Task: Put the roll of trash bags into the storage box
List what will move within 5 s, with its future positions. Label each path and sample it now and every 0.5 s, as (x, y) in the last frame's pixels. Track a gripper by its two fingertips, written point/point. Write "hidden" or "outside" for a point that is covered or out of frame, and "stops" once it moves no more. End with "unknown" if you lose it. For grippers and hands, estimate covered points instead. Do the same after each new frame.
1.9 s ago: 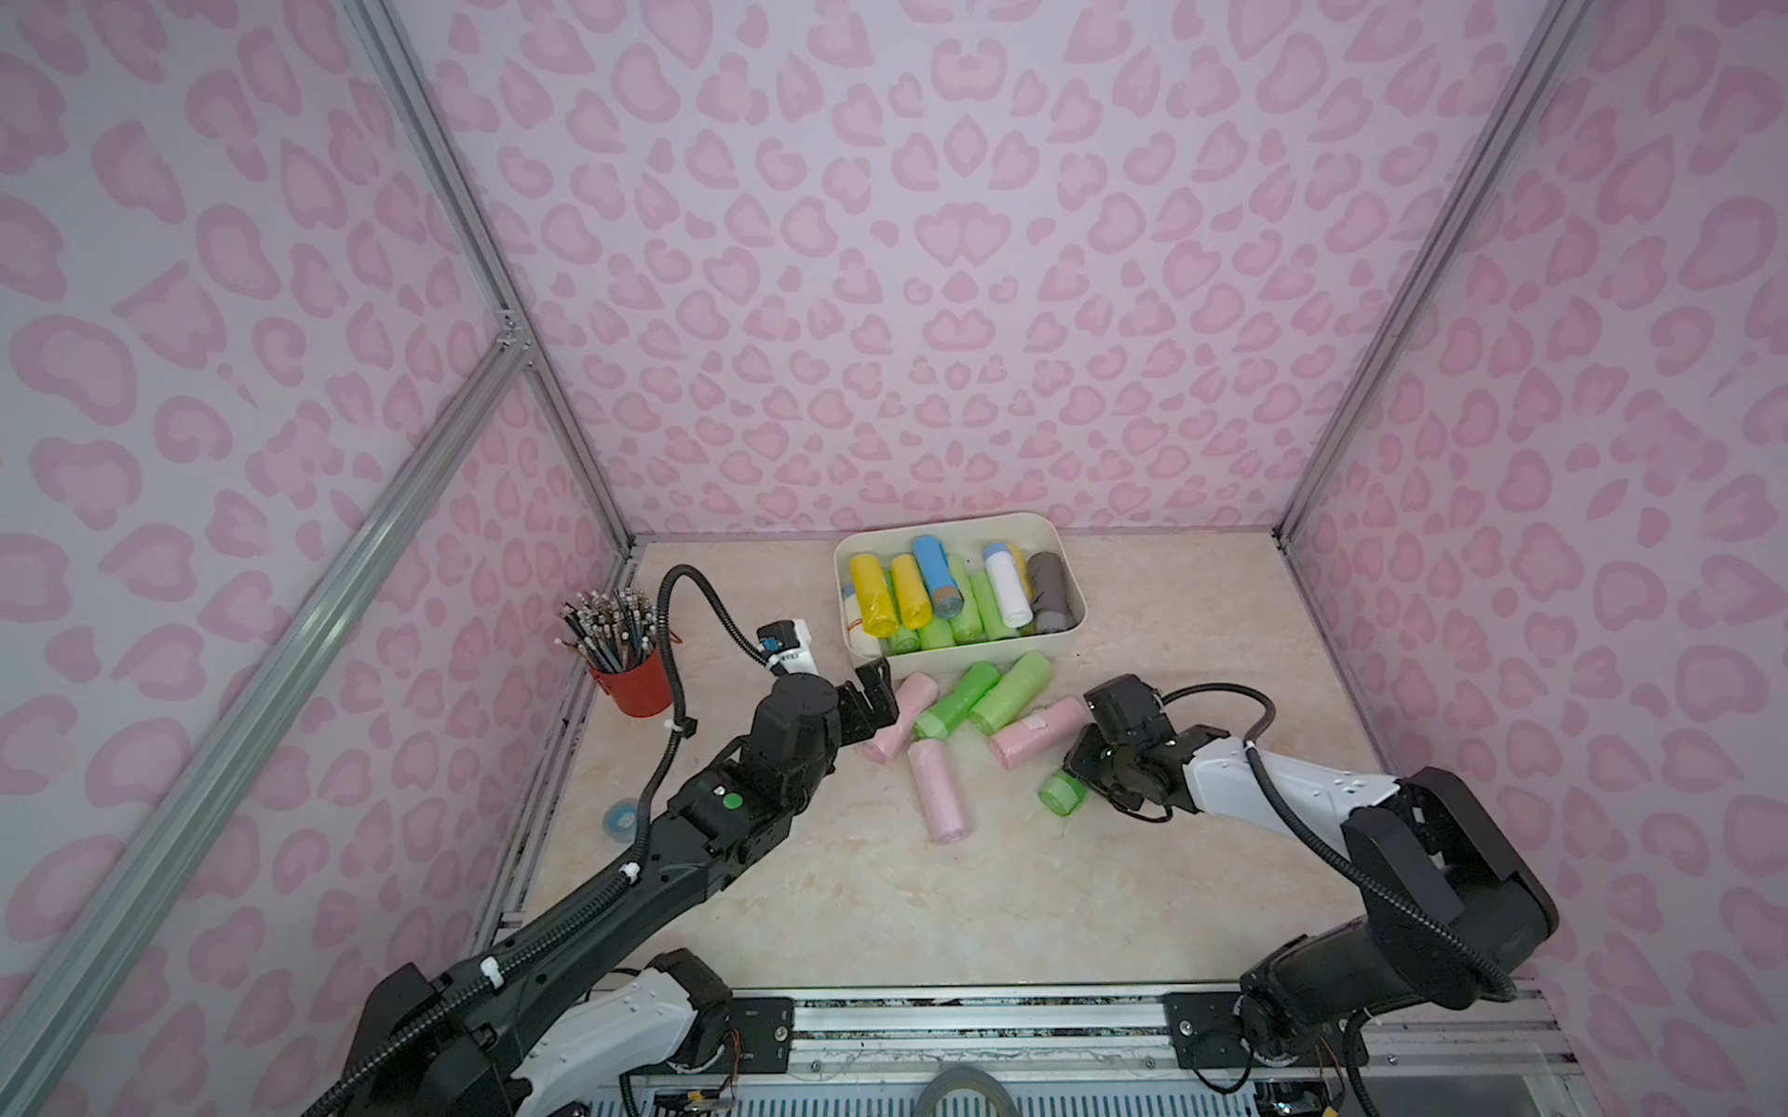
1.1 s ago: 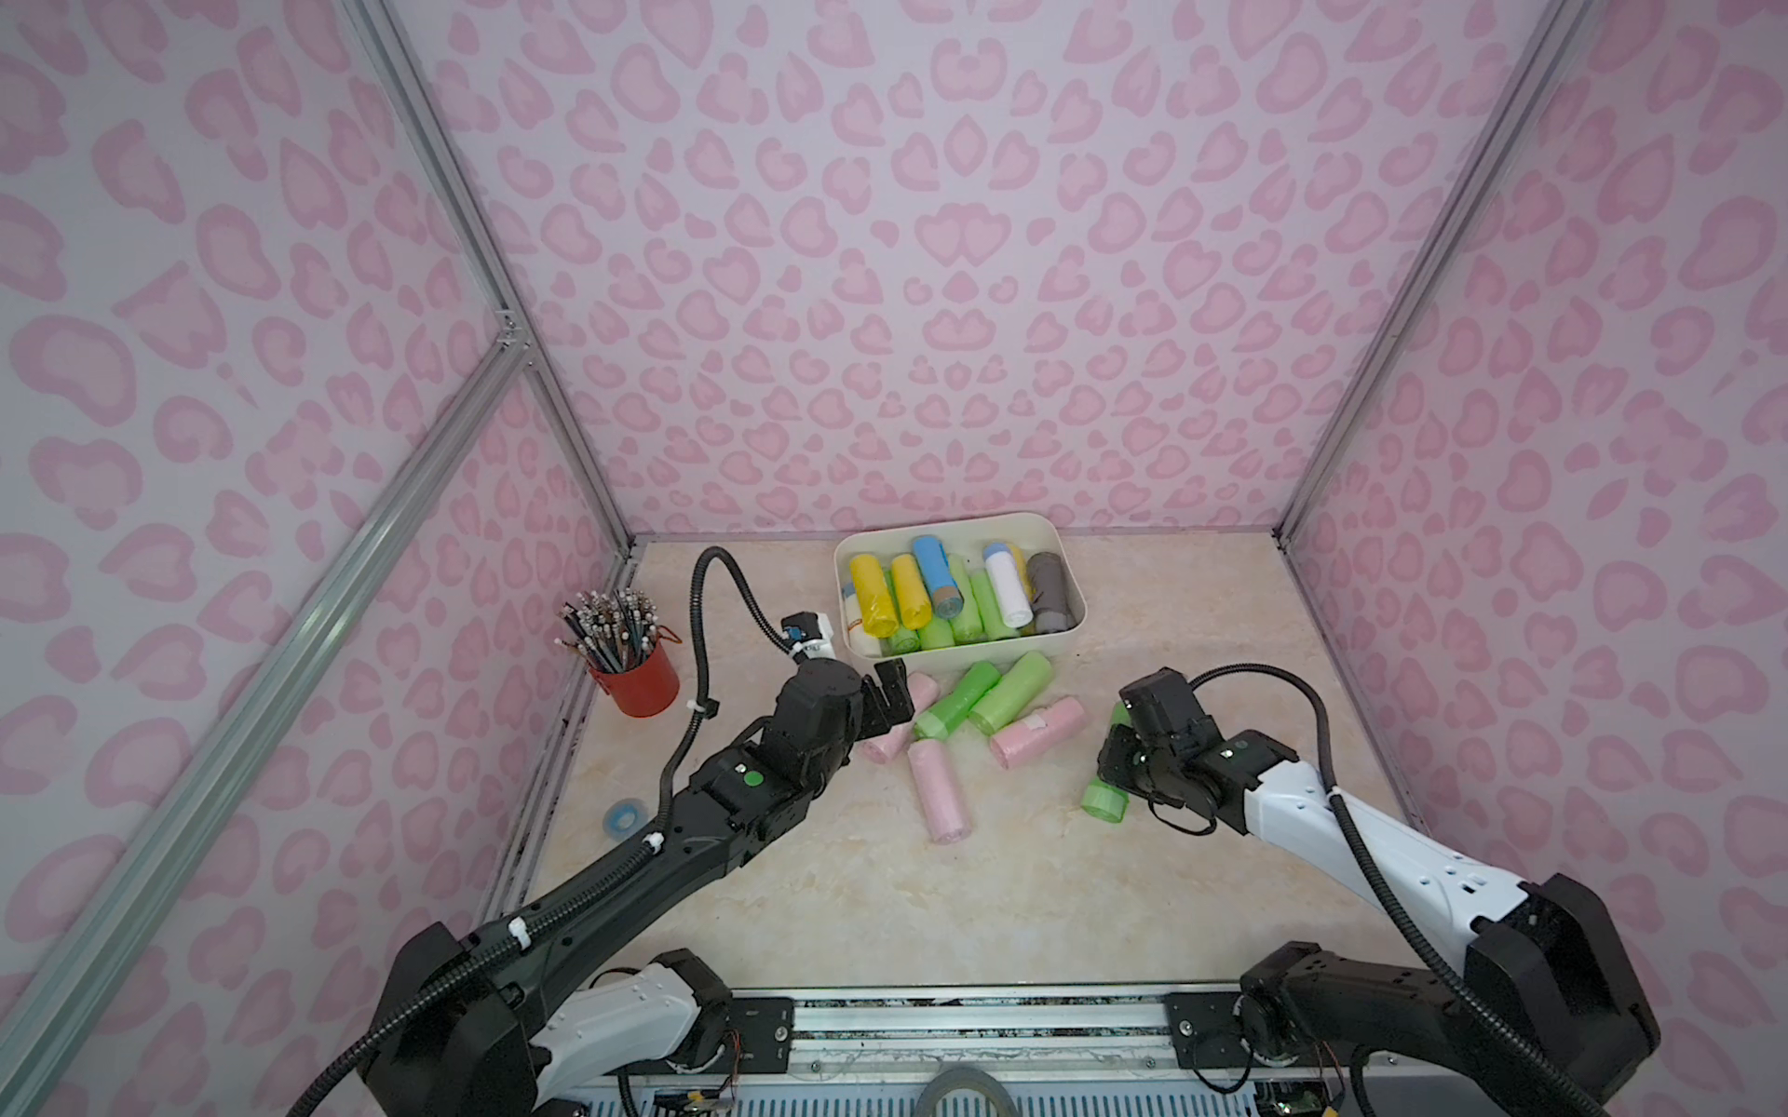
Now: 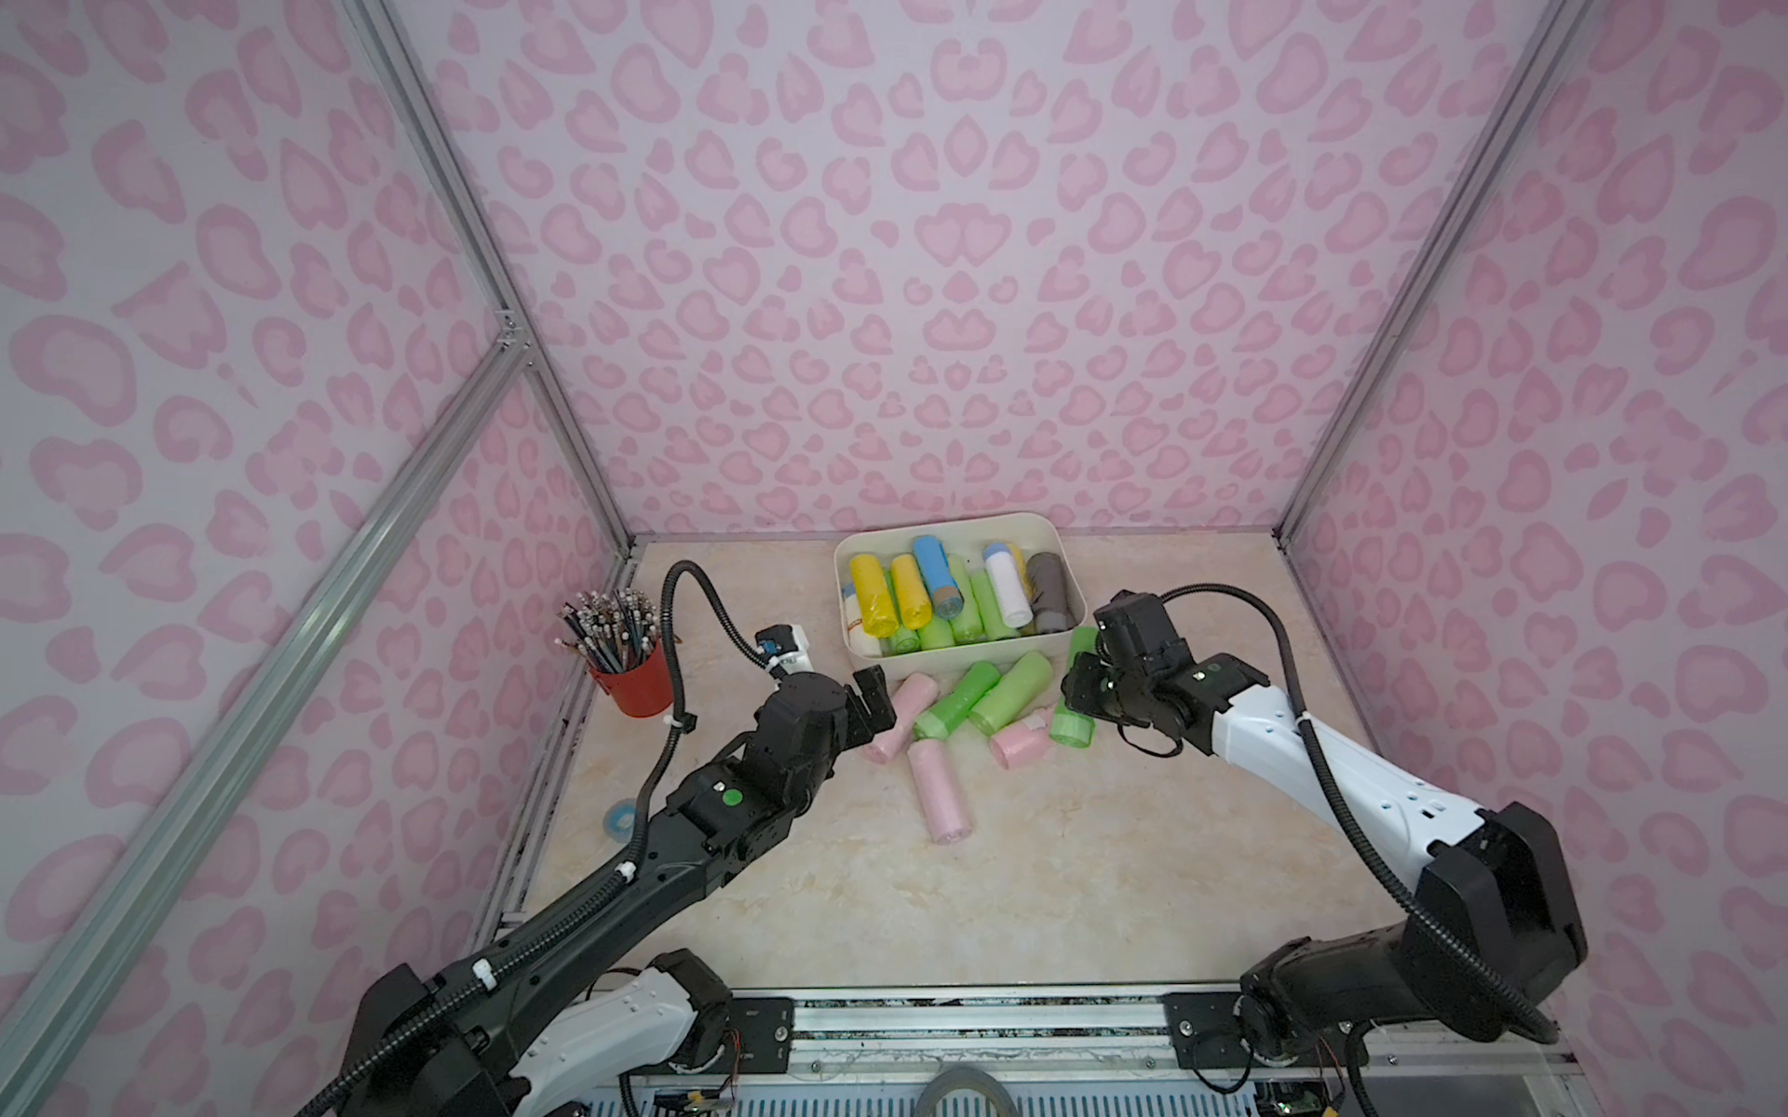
green trash bag roll: (1078, 687) (1036, 633) (1008, 611) (993, 591) (980, 587) stops
left gripper: (880, 667)/(894, 723) (864, 673)/(882, 729) (855, 679)/(874, 735) (853, 681)/(870, 737) (852, 683)/(871, 737) (854, 684)/(872, 739) (864, 692)/(880, 745) (893, 716)/(907, 770) (923, 740)/(934, 795) (947, 760)/(955, 815) (944, 765)/(950, 813)
right gripper: (1070, 667)/(1070, 707) (1030, 612)/(1028, 651) (999, 586)/(1000, 624) (980, 568)/(984, 605) (969, 550)/(973, 591) (1002, 555)/(1003, 603) (1053, 607)/(1057, 657) (1066, 656)/(1077, 704) (1079, 704)/(1096, 750) (1089, 743)/(1112, 787) (1087, 743)/(1111, 787)

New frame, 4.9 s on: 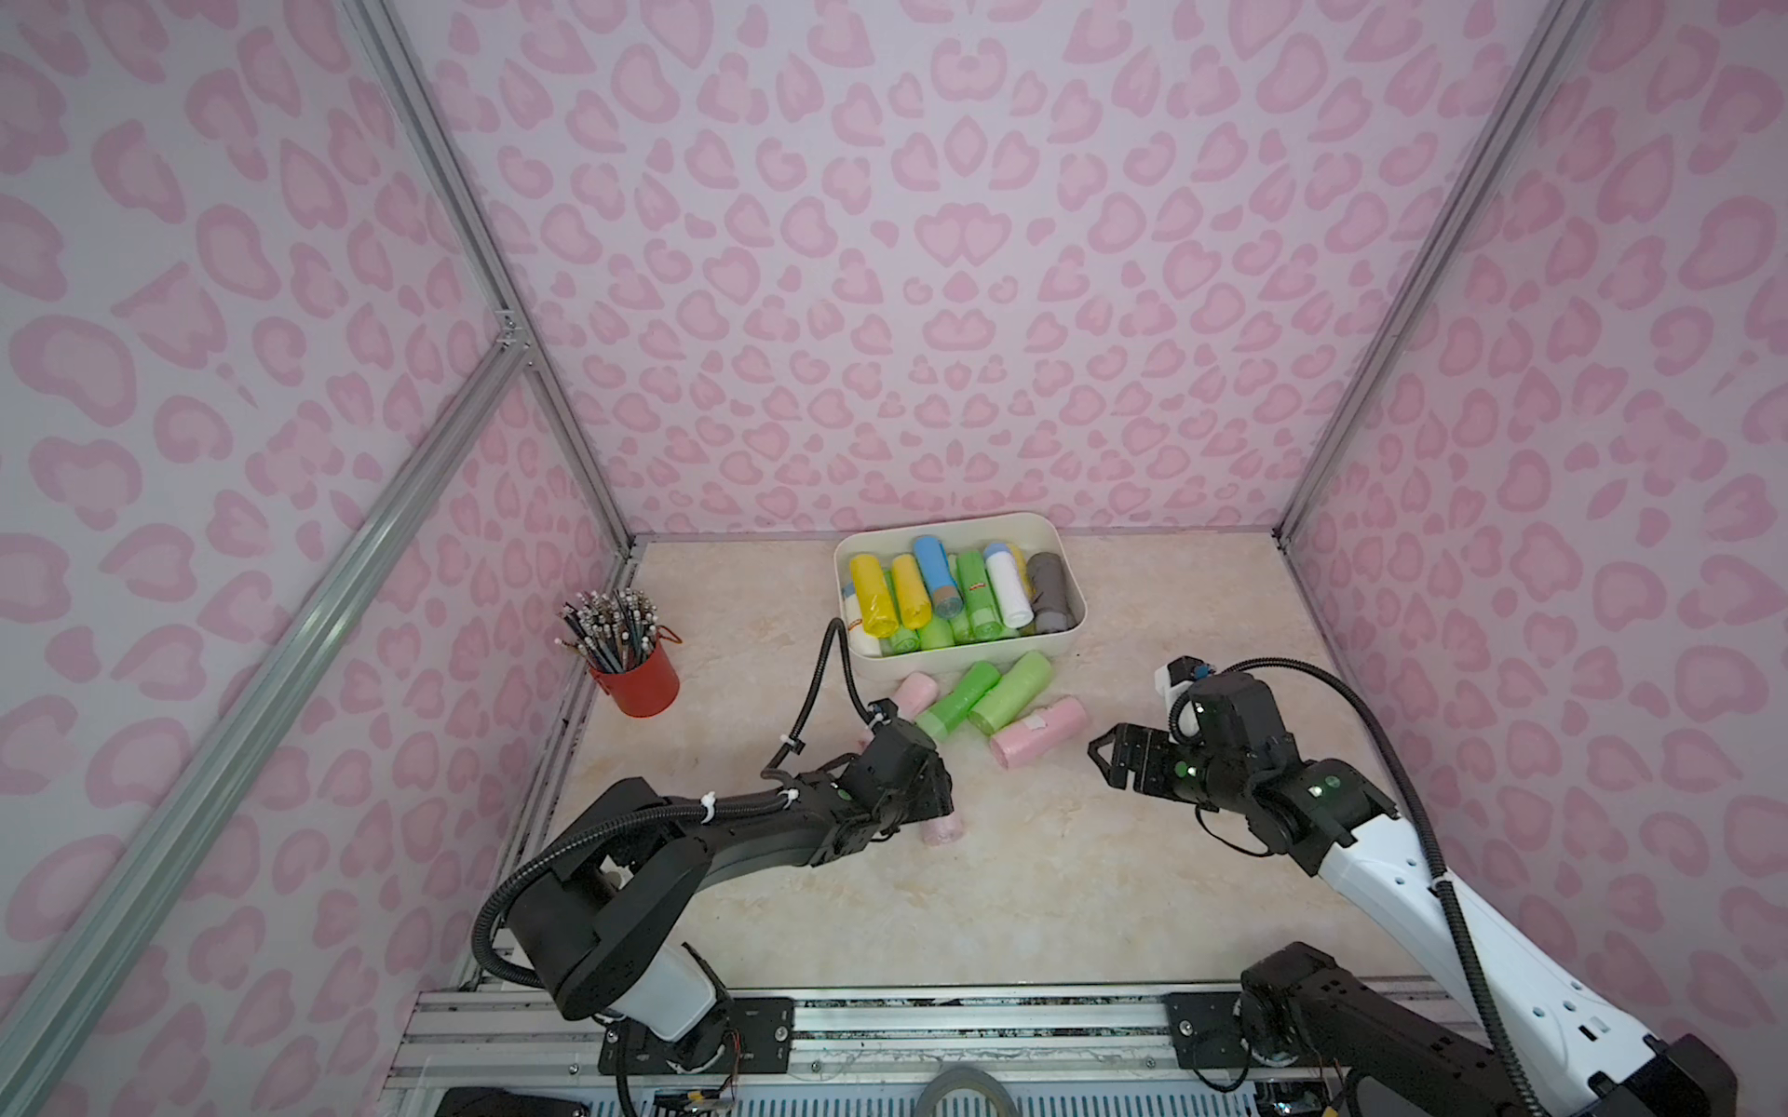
pink trash bag roll: (933, 790) (916, 793) (905, 744) (889, 652) (870, 582) (882, 558) (894, 572) stops
left gripper: (947, 762)/(953, 813) (930, 774)/(939, 813) (919, 725)/(925, 766) (901, 634)/(906, 679) (877, 554)/(885, 594) (892, 526)/(900, 562) (908, 531)/(916, 572) (932, 539)/(940, 584) (942, 550)/(950, 599) (918, 562)/(930, 614) (895, 586)/(908, 641)
right gripper: (1087, 743)/(1112, 787) (1087, 743)/(1109, 785) (1082, 740)/(1104, 782) (1066, 733)/(1090, 771) (1053, 727)/(1080, 763) (1055, 728)/(1081, 765) (1059, 732)/(1084, 768) (1063, 736)/(1088, 770) (1066, 742)/(1091, 774) (1062, 752)/(1084, 780) (1052, 744)/(1064, 772)

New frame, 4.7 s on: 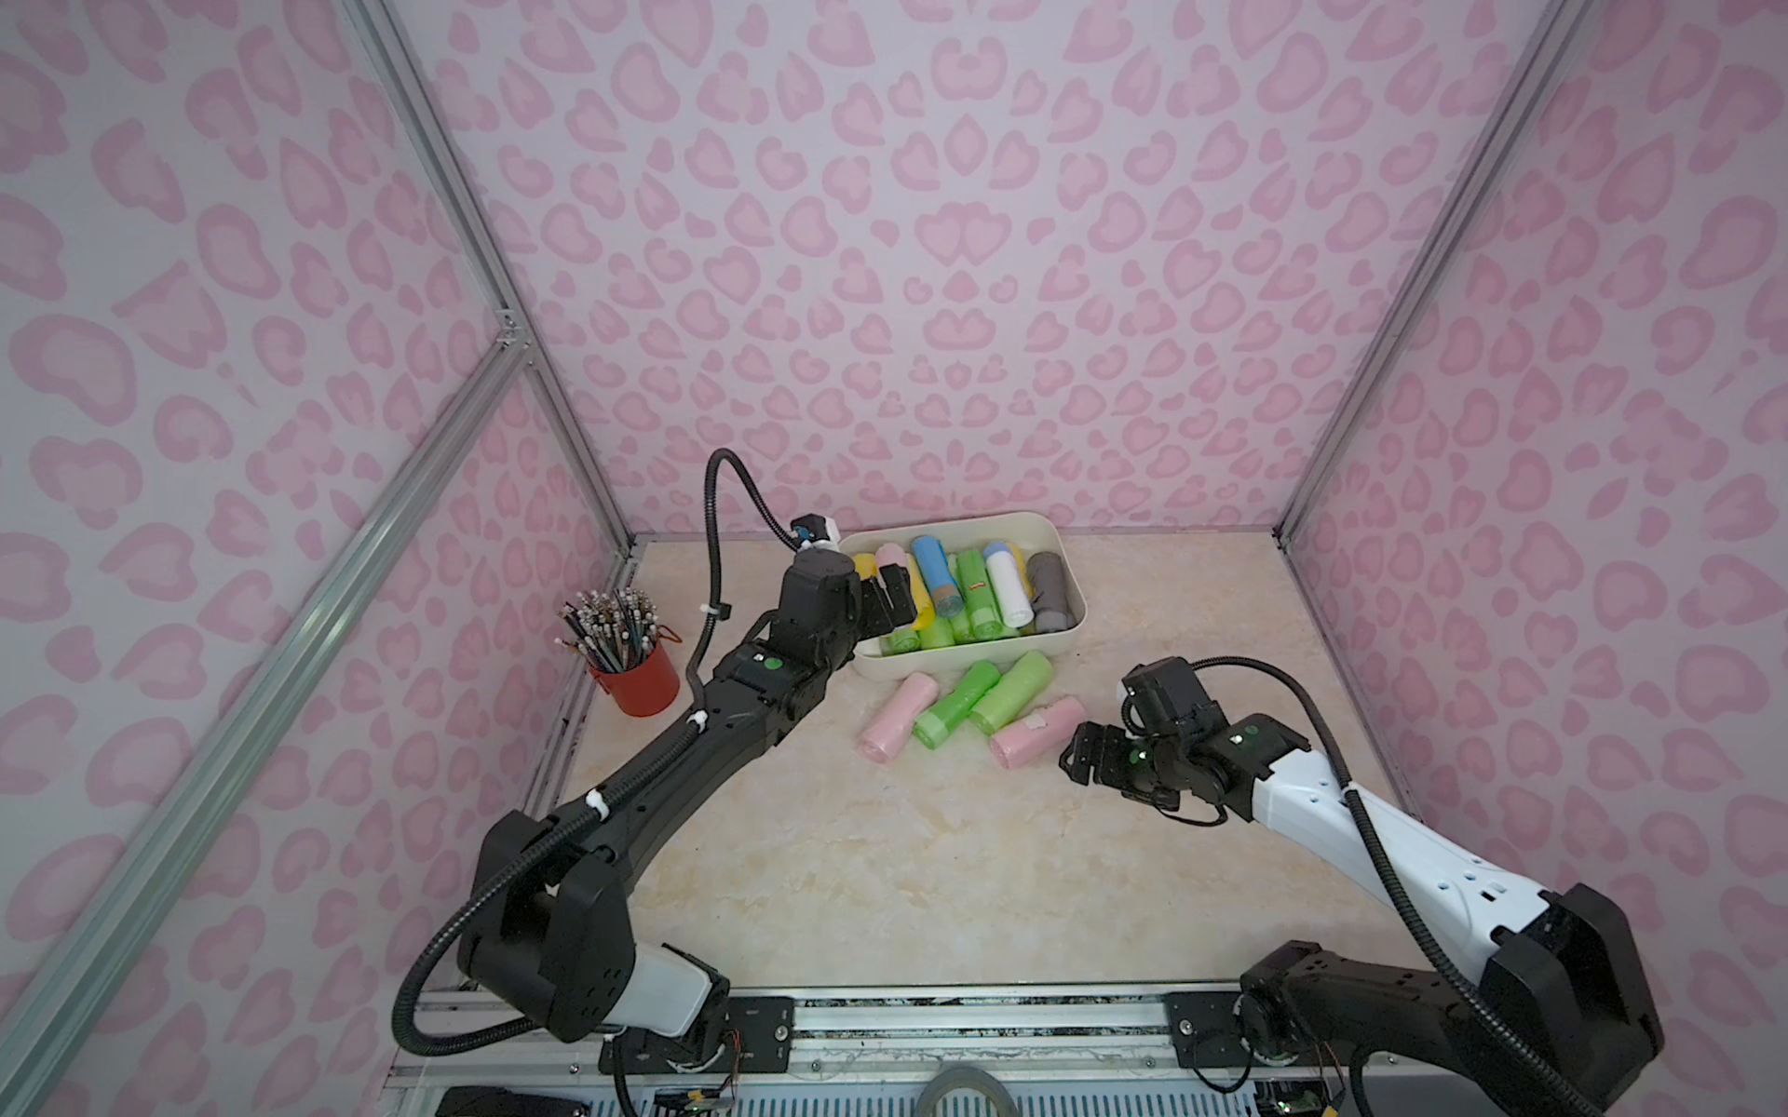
pink trash bag roll: (1039, 732) (1037, 731) (1035, 729) (1034, 729) (1036, 729) (1037, 729) (1054, 733) (1076, 736) stops
left gripper: (902, 567)/(916, 620) (889, 598)/(902, 654) (877, 629)/(888, 689) (871, 648)/(882, 709) (876, 650)/(885, 712) (877, 653)/(886, 714) (872, 653)/(883, 709) stops
right gripper: (1059, 757)/(1078, 782) (1047, 735)/(1055, 766) (1035, 714)/(1031, 750) (1028, 703)/(1017, 742) (1037, 699)/(1024, 741) (1030, 694)/(1019, 733) (1039, 700)/(1027, 737) (1058, 708)/(1045, 747) (1065, 711)/(1053, 750) (1068, 709)/(1059, 751) (1066, 693)/(1057, 738)

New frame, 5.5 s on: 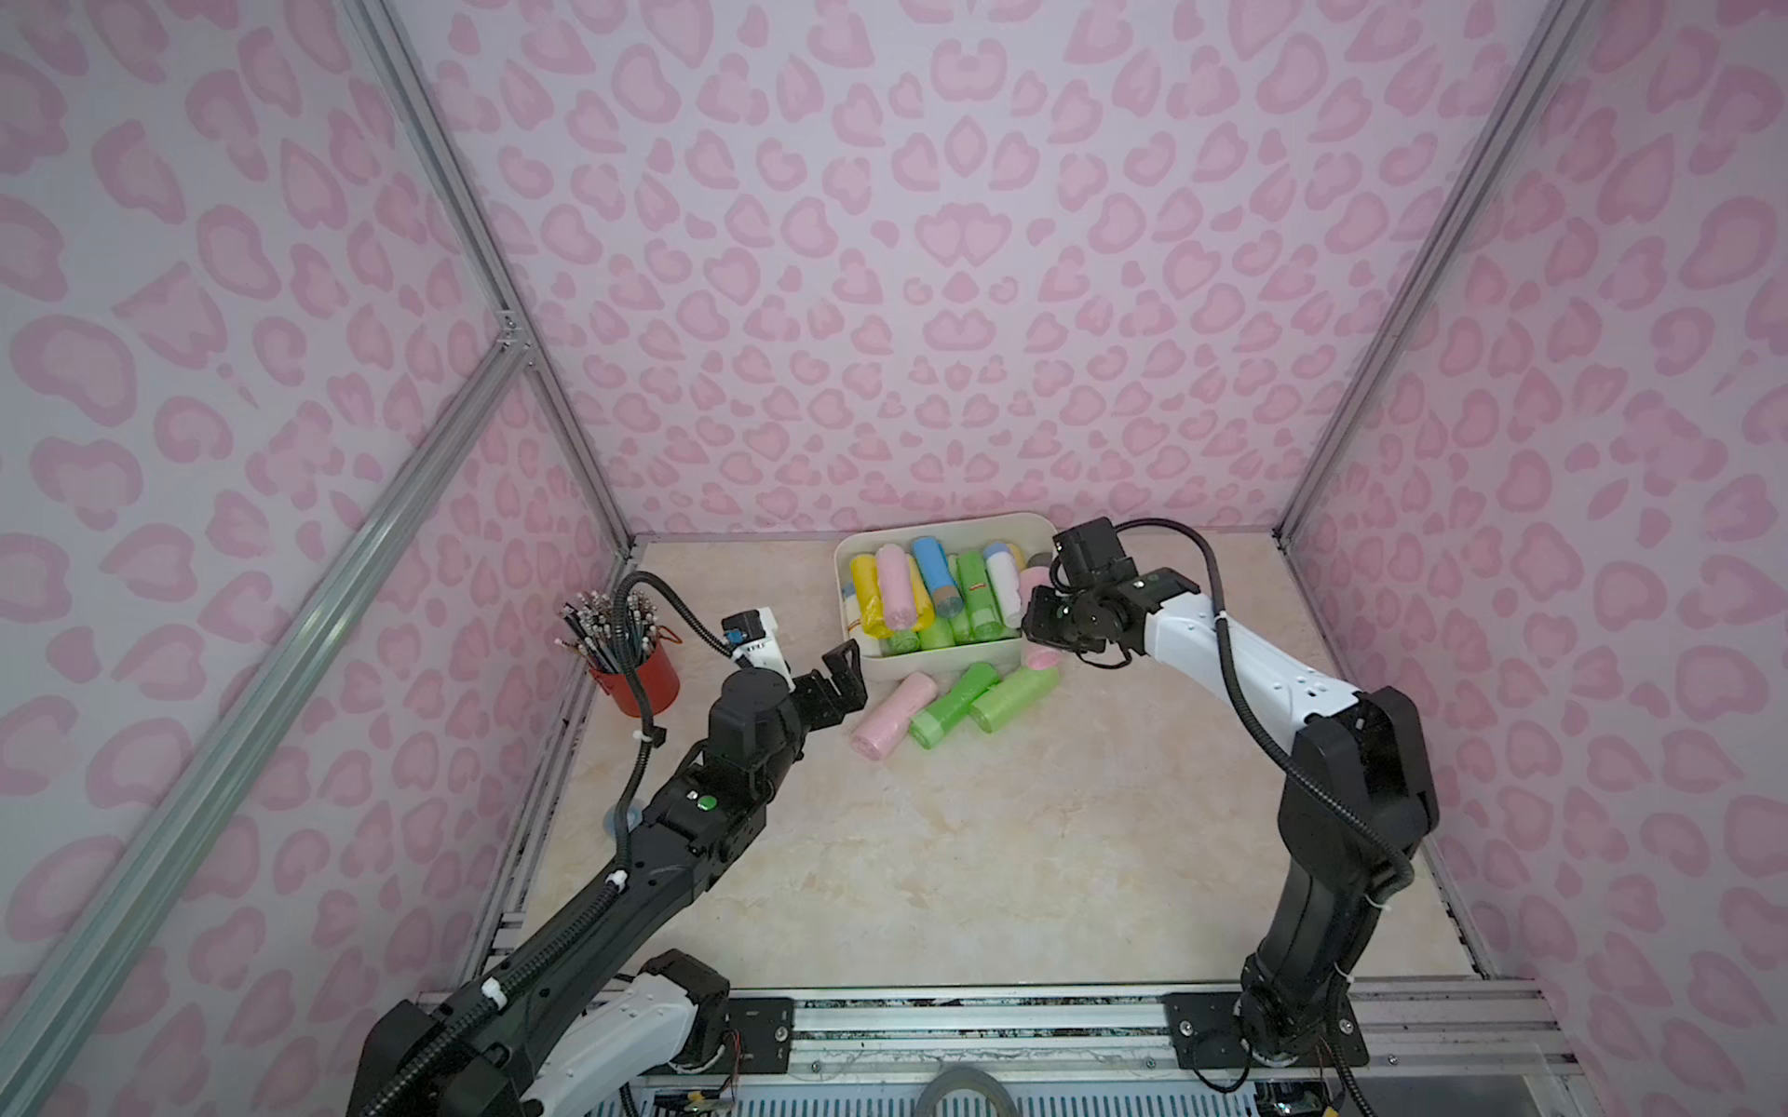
pink trash bag roll: (1039, 617) (1025, 575) stops
left gripper: (852, 642)/(866, 704) (863, 653)/(872, 715) (880, 648)/(886, 707) (886, 655)/(893, 707) (877, 679)/(886, 729) (891, 684)/(897, 732) (925, 695)/(925, 746) (930, 698)/(922, 753) (933, 701)/(922, 757) (925, 688)/(919, 741) (935, 586)/(938, 637)
right gripper: (1034, 595)/(1025, 634) (1017, 556)/(1017, 592) (1031, 542)/(1028, 586) (1070, 611)/(1074, 653) (1087, 698)/(1109, 737) stops

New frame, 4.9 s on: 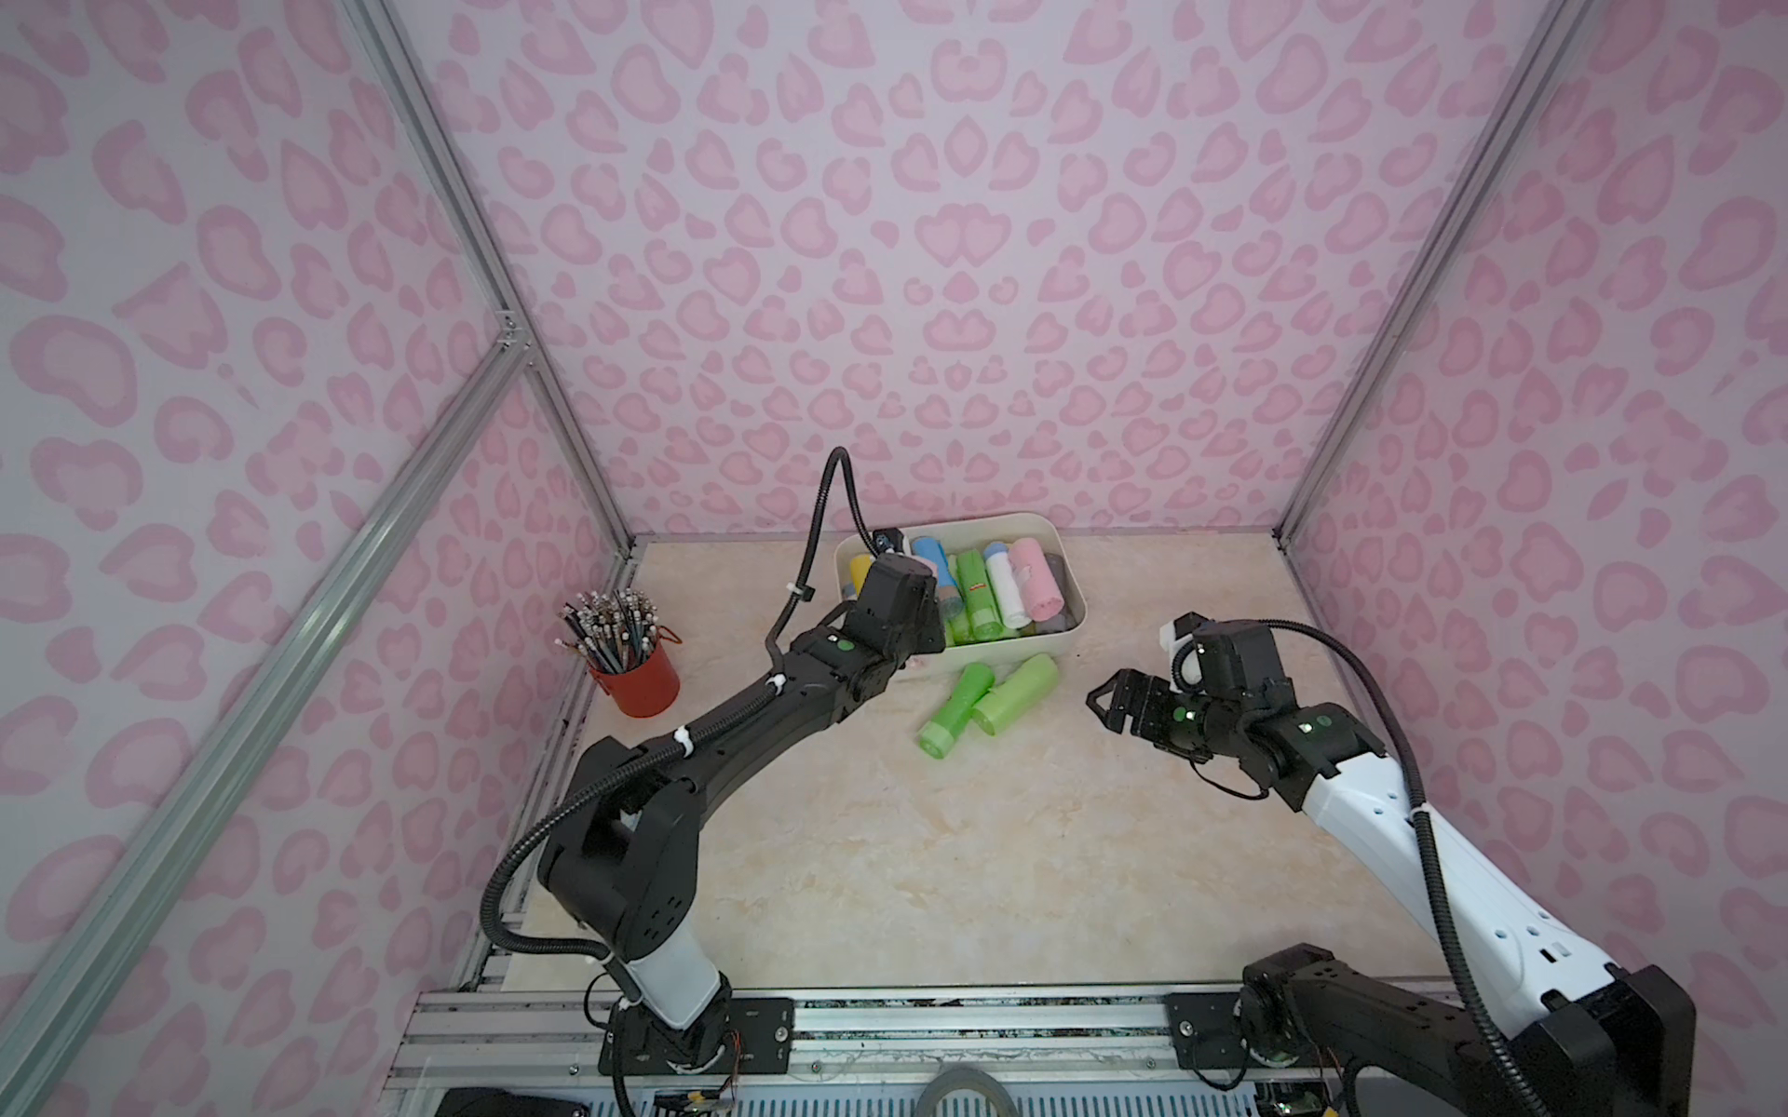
left gripper: (936, 598)/(939, 651) (932, 537)/(937, 579) (943, 524)/(951, 567) (957, 522)/(966, 571) (967, 528)/(975, 584) (914, 628)/(927, 686) (884, 688)/(891, 755) (896, 709)/(890, 779) (911, 714)/(900, 782) (913, 706)/(902, 776) (914, 700)/(903, 772)
right gripper: (1087, 695)/(1109, 732) (1095, 710)/(1113, 746) (1096, 719)/(1115, 753) (1097, 722)/(1115, 756) (1095, 723)/(1112, 757) (1070, 719)/(1089, 748) (1040, 698)/(1060, 724) (1016, 686)/(1033, 709) (998, 684)/(1010, 707) (991, 688)/(1004, 708) (1005, 686)/(1013, 709)

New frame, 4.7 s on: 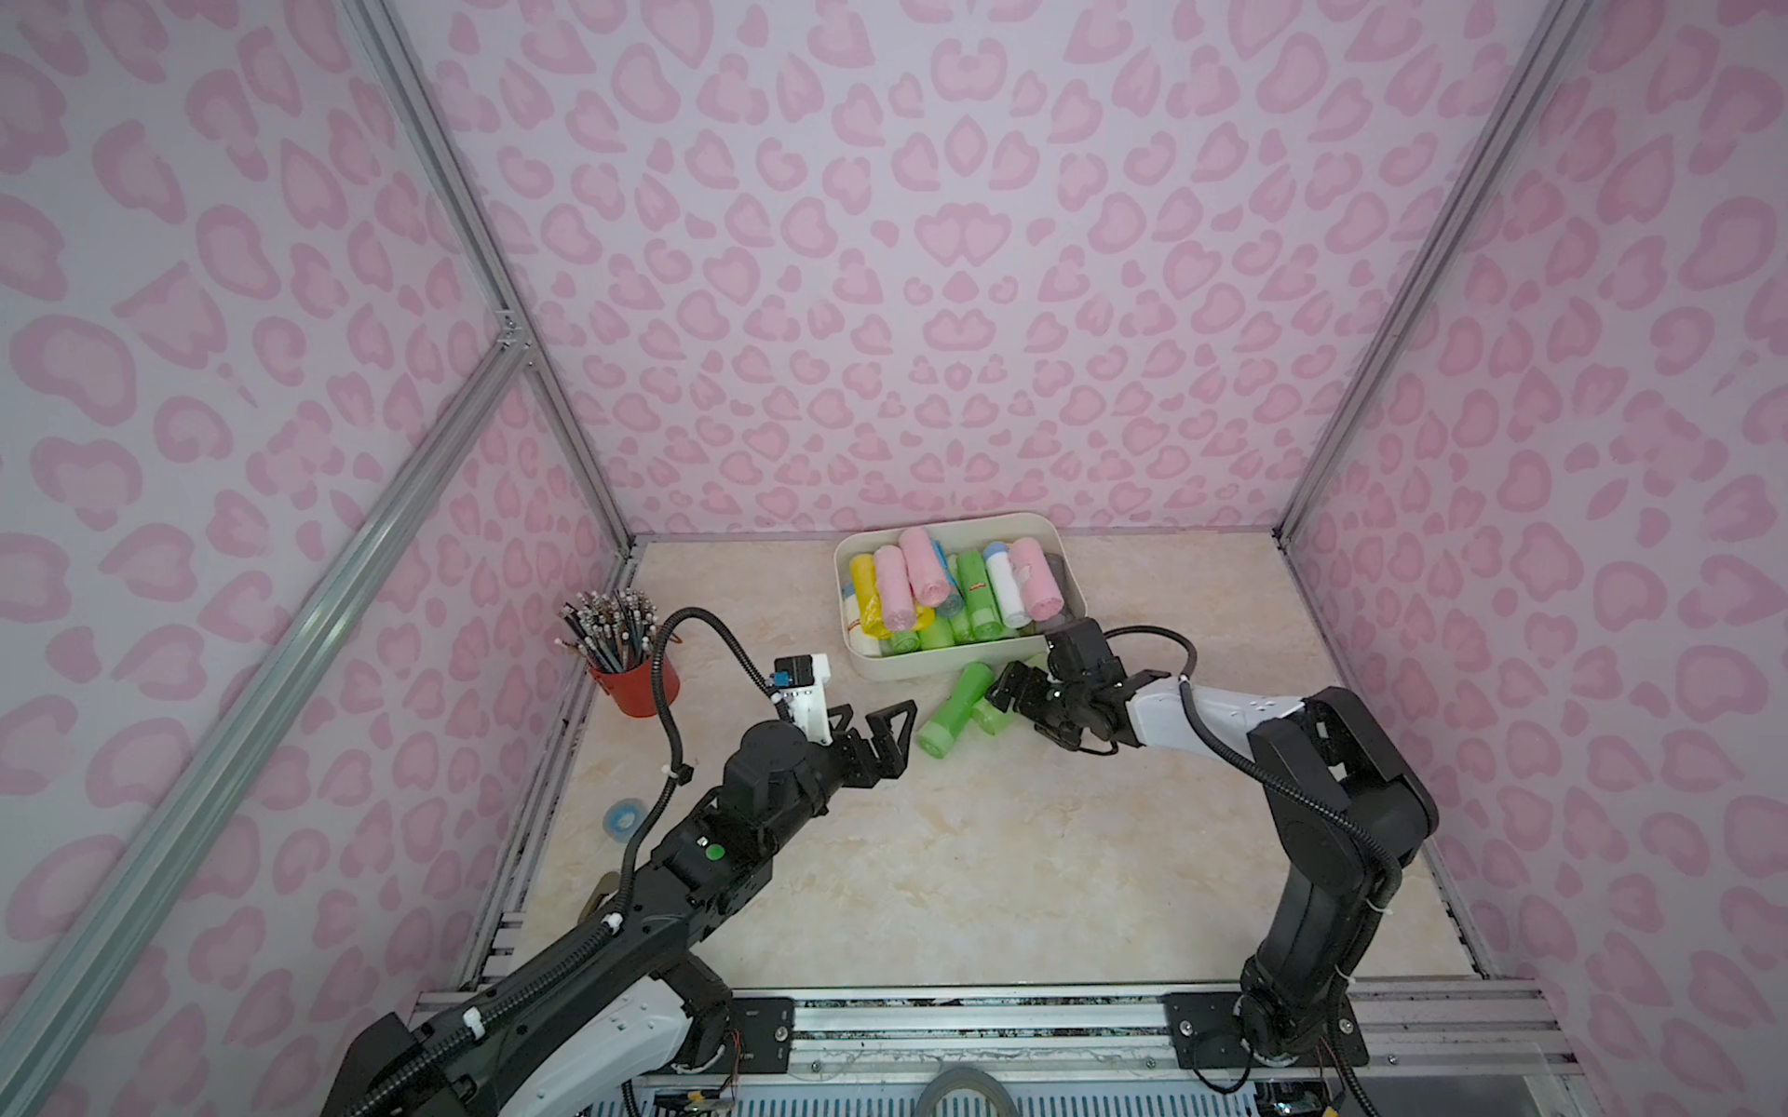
light green trash bag roll: (1017, 693) (1039, 695) (1062, 697) (1060, 679) (1020, 631) (1008, 597) (997, 586) stops
left gripper: (913, 701)/(902, 774) (915, 700)/(903, 771) (916, 699)/(904, 769) (916, 697)/(905, 767) (913, 695)/(905, 765) (912, 699)/(905, 767) (917, 708)/(915, 769) (947, 708)/(946, 765) (972, 709)/(970, 765) (983, 710)/(974, 766) (994, 711)/(978, 767)
right gripper: (989, 690)/(1003, 709) (1016, 683)/(1019, 709) (1043, 677)/(1035, 709) (1047, 656)/(1035, 693) (1017, 614)/(1009, 653) (995, 580)/(997, 620) (978, 556)/(983, 601) (1018, 588)/(1023, 637) (1067, 646)/(1071, 695) (1080, 678)/(1088, 722) (1093, 710)/(1104, 749)

